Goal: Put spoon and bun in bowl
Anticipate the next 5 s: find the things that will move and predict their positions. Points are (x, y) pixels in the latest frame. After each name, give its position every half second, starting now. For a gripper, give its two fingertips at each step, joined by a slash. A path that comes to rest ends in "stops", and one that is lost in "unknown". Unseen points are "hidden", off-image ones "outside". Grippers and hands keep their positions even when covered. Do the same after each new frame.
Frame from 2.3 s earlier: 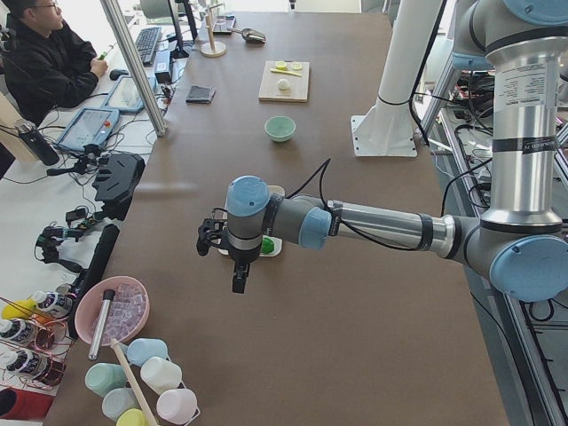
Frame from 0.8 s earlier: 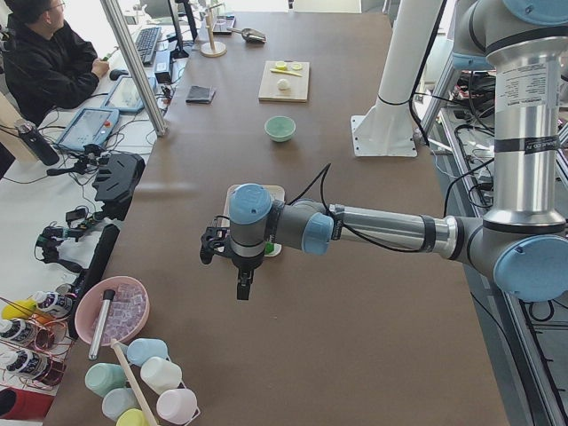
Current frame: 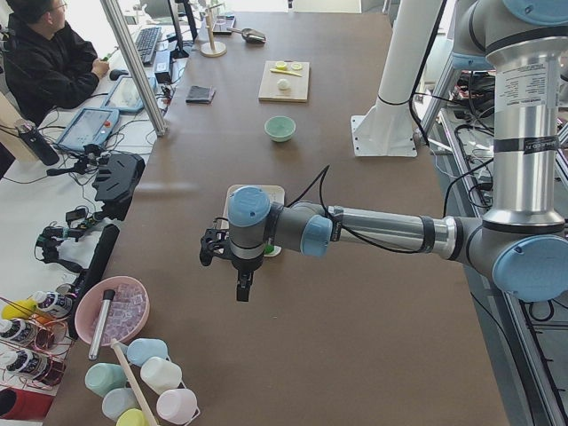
robot's left gripper: (244, 297)/(249, 267) (244, 297)/(249, 267) (243, 297)/(248, 267) (237, 287)/(244, 258) (229, 263)/(240, 238) (230, 219)/(243, 198) (244, 203)/(255, 185) (247, 205)/(257, 187) (244, 209)/(254, 192) (245, 211)/(253, 196) (247, 209)/(252, 201)
robot's right gripper: (289, 11)/(290, 4) (289, 10)/(290, 4) (288, 10)/(289, 4) (284, 13)/(285, 6) (275, 15)/(276, 9) (270, 18)/(270, 11) (271, 24)/(270, 18) (275, 33)/(273, 27) (278, 41)/(276, 35) (280, 45)/(277, 39) (281, 46)/(278, 40)

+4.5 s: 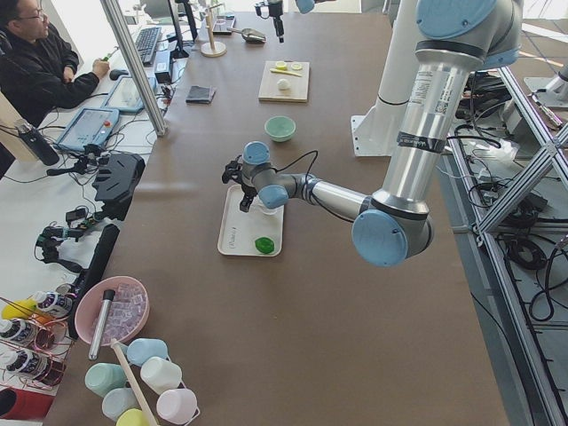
white spoon: (264, 208) (264, 206) (264, 204) (263, 193) (260, 179) (258, 166) (258, 156) (258, 146) (262, 138) (267, 132) (273, 126)
white bun: (283, 84) (283, 84) (283, 84) (283, 84) (283, 84) (283, 84) (282, 83) (280, 81) (278, 77) (277, 72) (275, 67)
robot's left gripper: (245, 211)/(253, 196) (248, 208)/(251, 202) (250, 205)/(252, 201) (251, 194)/(253, 190) (245, 180)/(247, 177) (243, 166)/(245, 162) (241, 154)/(243, 150) (241, 147)/(242, 144) (251, 136)/(252, 132) (265, 123)/(265, 119) (268, 122)/(268, 119)
robot's right gripper: (280, 45)/(277, 39) (281, 46)/(278, 40) (279, 49)/(277, 43) (277, 59)/(276, 52) (278, 77)/(277, 69) (279, 87)/(278, 79) (281, 87)/(280, 81) (280, 84)/(280, 83) (276, 77)/(276, 76) stops

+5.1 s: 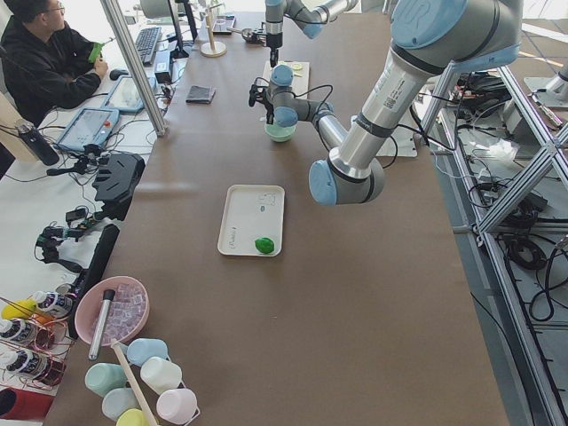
white bun: (274, 67) (276, 76) (277, 85) (276, 96) (274, 108) (279, 115) (284, 123) (287, 128) stops
robot's left gripper: (268, 123)/(268, 119) (266, 127)/(269, 115) (250, 138)/(255, 121) (238, 154)/(248, 138) (231, 169)/(242, 153) (231, 173)/(242, 157) (231, 174)/(243, 157) (240, 173)/(251, 156) (222, 186)/(236, 170) (202, 223)/(218, 204) (223, 275)/(233, 248)
robot's right gripper: (273, 76)/(273, 76) (273, 79)/(273, 78) (275, 87)/(275, 86) (275, 95)/(275, 94) (271, 109)/(271, 108) (270, 119)/(271, 118) (272, 120)/(274, 111) (273, 91)/(273, 81) (266, 55)/(262, 45) (268, 33)/(263, 24) (281, 16)/(278, 9)

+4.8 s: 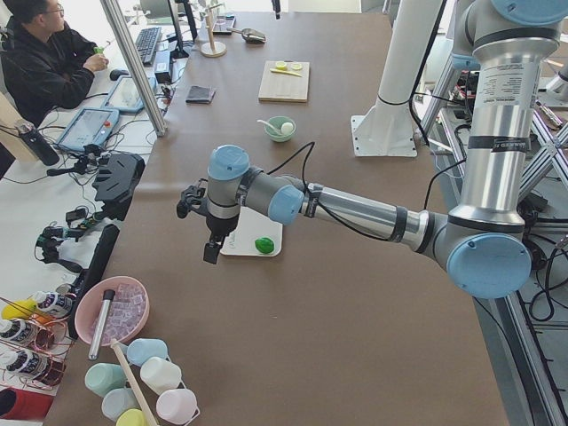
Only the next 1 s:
robot's left gripper: (213, 260)/(225, 235) (240, 293)/(247, 263) (247, 303)/(251, 271)
robot's right gripper: (276, 22)/(273, 14) (285, 12)/(284, 6) (290, 8)/(289, 1)

